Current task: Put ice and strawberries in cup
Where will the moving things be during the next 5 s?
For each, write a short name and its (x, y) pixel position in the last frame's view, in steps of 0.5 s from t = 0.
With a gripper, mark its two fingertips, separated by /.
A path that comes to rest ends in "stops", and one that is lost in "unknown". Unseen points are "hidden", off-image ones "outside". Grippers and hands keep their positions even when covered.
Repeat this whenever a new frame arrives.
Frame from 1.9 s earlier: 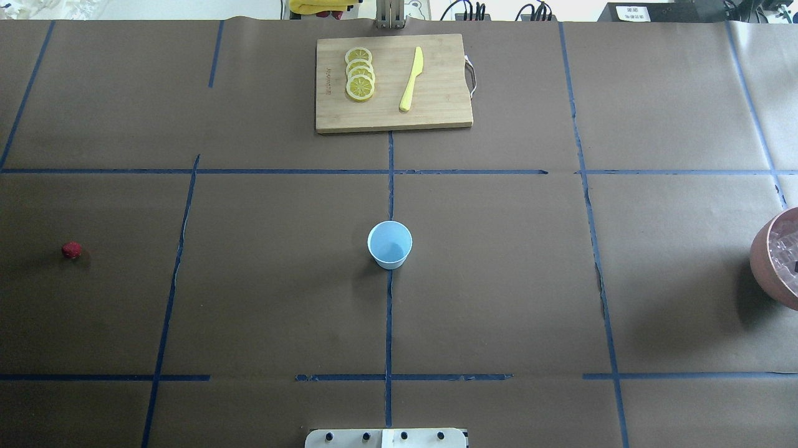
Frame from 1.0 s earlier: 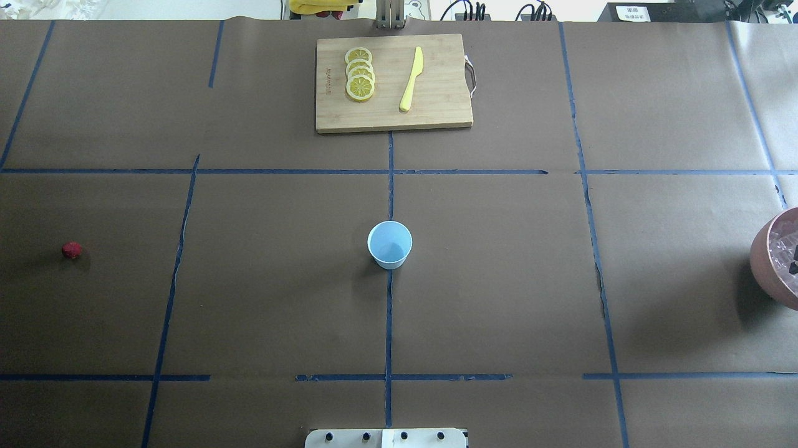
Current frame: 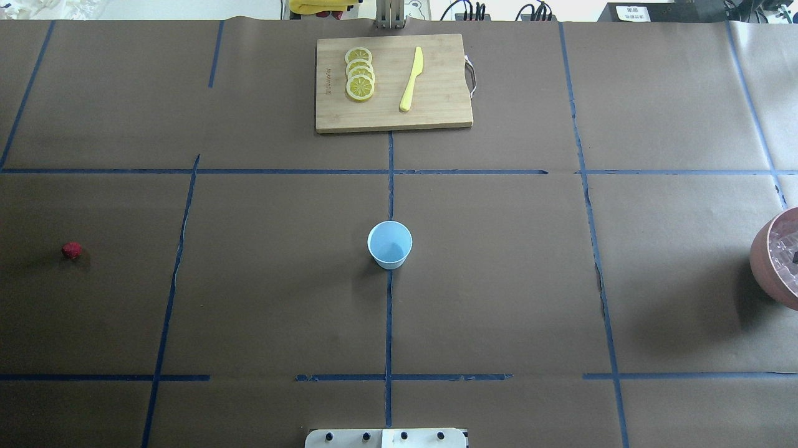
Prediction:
clear ice cube: hidden (710, 219) (561, 217) (450, 228) (384, 234) (386, 242) (387, 251) stops
right gripper: (794, 258)/(797, 270) (700, 212)/(715, 226) (550, 211)/(565, 226) (439, 223)/(455, 238) (376, 225)/(392, 240) (392, 220)/(414, 240) (407, 216)/(436, 240) (500, 216)/(525, 240) (635, 220)/(649, 240) (770, 224)/(774, 240) outside

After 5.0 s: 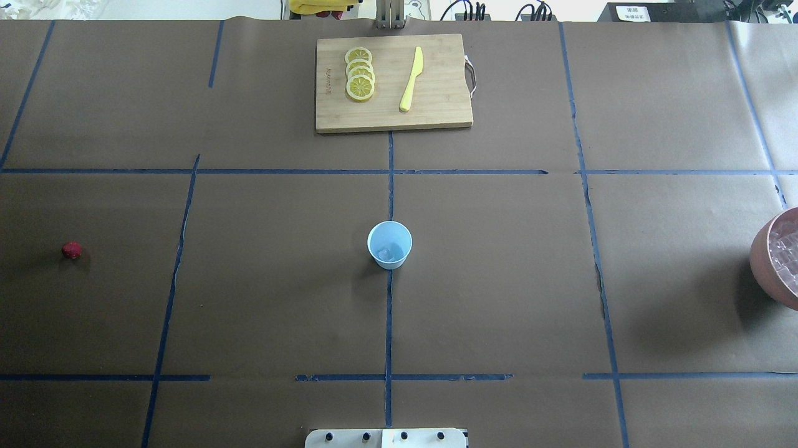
clear ice cube: hidden hidden hidden hidden hidden hidden hidden hidden hidden (446, 254) (390, 249)
right gripper: outside outside outside outside outside outside outside (792, 250)/(797, 260) (640, 252)/(650, 261) (456, 255)/(470, 262) (381, 249)/(397, 255)

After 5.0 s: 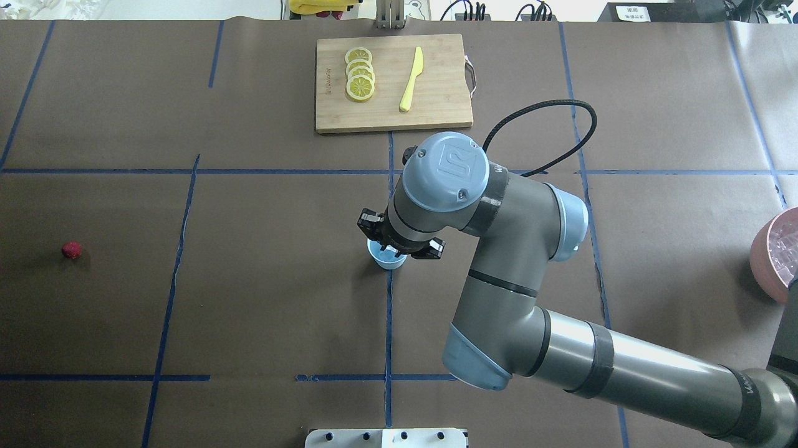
right gripper: (382, 249)/(398, 255) (380, 243)/(398, 252) (402, 228)/(437, 244) (543, 227)/(565, 242) (684, 226)/(693, 240) (758, 234)/(763, 245) (778, 245)/(786, 254) (788, 250)/(796, 260) stops

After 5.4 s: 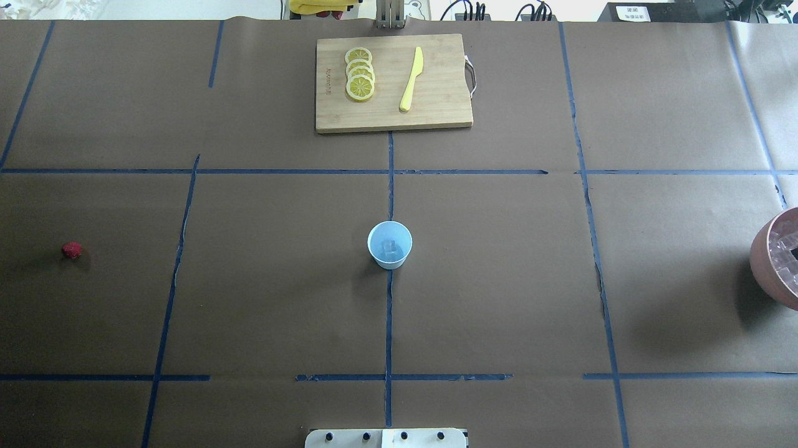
right gripper: (790, 250)/(797, 259) outside outside outside (486, 250)/(501, 255) (431, 247)/(448, 252) (368, 244)/(385, 249) (396, 224)/(427, 235) (431, 203)/(478, 219) (509, 192)/(564, 206) (606, 194)/(661, 199)

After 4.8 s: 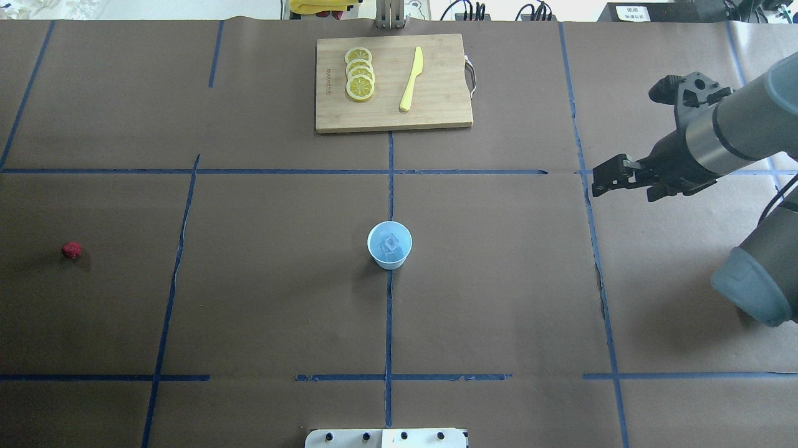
red strawberry: (72, 250) (72, 250) (72, 250) (72, 250) hidden hidden (202, 215) (259, 222) (320, 229) (381, 236) (386, 250)
right gripper: (595, 193)/(650, 199) (626, 196)/(682, 198) (647, 198)/(703, 198) (647, 199)/(703, 199) (647, 199)/(703, 199) (650, 198)/(706, 198) (660, 194)/(716, 196) (663, 194)/(720, 195) (666, 194)/(722, 195) stops
left gripper: outside (34, 236)/(5, 235) (82, 246)/(36, 246) (89, 250)/(56, 252) (88, 249)/(69, 253) (117, 240)/(101, 244) (207, 216)/(189, 221) (270, 220)/(252, 225) (331, 227)/(313, 232) (392, 233)/(374, 238) (406, 231)/(374, 237)

